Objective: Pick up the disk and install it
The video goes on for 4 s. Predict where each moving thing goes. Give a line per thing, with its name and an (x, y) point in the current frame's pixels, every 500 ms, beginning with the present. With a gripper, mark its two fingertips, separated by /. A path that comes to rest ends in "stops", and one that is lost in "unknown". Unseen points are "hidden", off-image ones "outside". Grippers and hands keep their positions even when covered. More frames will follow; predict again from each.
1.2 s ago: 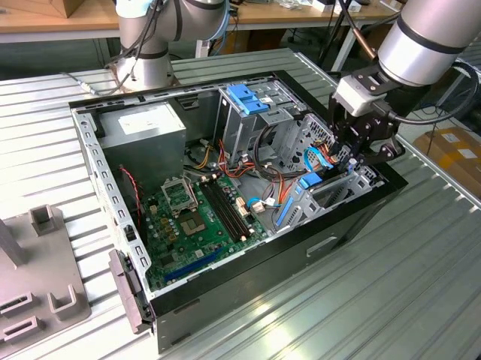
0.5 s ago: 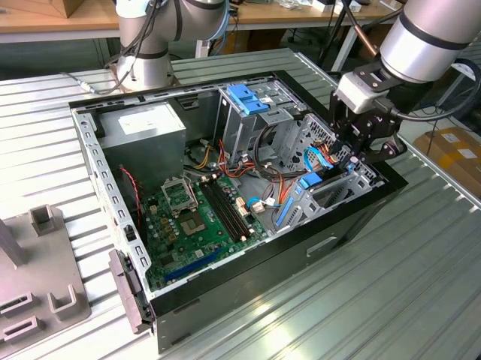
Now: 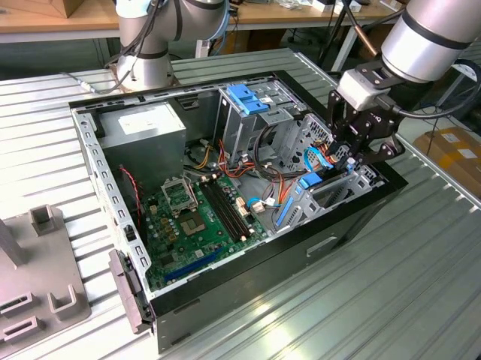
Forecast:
gripper: (332, 153)/(342, 164) (332, 153)/(342, 165) (333, 153)/(342, 164) (333, 152)/(342, 164) (333, 152)/(343, 163) (334, 152)/(343, 163) (334, 152)/(343, 163) (335, 148)/(345, 160) (338, 145)/(348, 157)

